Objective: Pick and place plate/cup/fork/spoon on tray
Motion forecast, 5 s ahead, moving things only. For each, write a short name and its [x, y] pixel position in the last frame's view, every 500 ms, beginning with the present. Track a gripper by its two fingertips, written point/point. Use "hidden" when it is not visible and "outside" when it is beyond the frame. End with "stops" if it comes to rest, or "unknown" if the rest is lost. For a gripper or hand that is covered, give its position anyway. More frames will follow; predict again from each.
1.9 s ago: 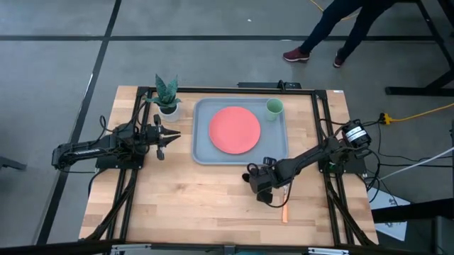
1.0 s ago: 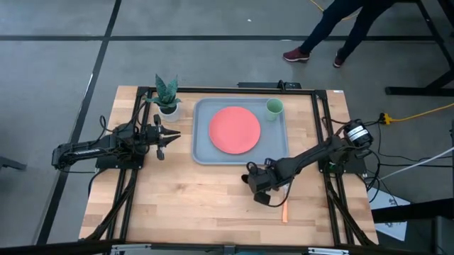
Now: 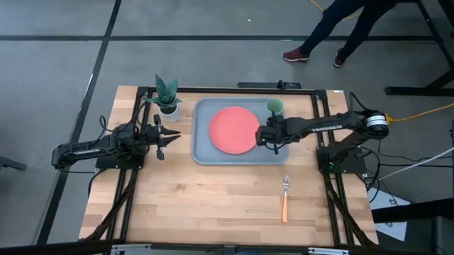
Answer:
robot's right gripper: [273, 136]/[273, 136] [278, 141]/[278, 141] [275, 140]/[277, 140] [266, 141]/[268, 141] [266, 168]/[267, 168] [274, 186]/[276, 186] [279, 202]/[281, 202] [284, 196]/[286, 196] [282, 197]/[284, 197] [283, 197]/[285, 197] [282, 195]/[289, 195]

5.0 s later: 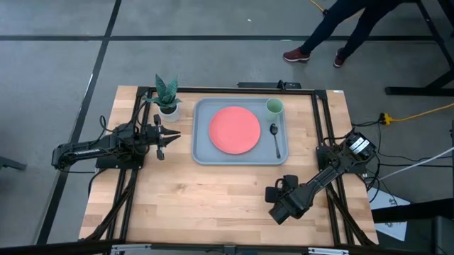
fork with orange handle: hidden hidden hidden [280, 170] [272, 150] [268, 142] stops
robot's right gripper: [282, 195]/[289, 195] [283, 196]/[288, 197] [282, 195]/[284, 195] [277, 168]/[279, 168] [271, 145]/[273, 145] [265, 136]/[267, 136] [264, 138]/[265, 138] [265, 140]/[268, 139] [262, 137]/[265, 137] [252, 151]/[254, 148] [266, 153]/[267, 150]

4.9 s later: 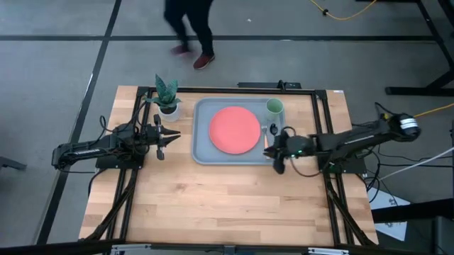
robot's right gripper: [262, 155]/[263, 152] [276, 153]/[276, 150] [281, 152]/[281, 148] stops

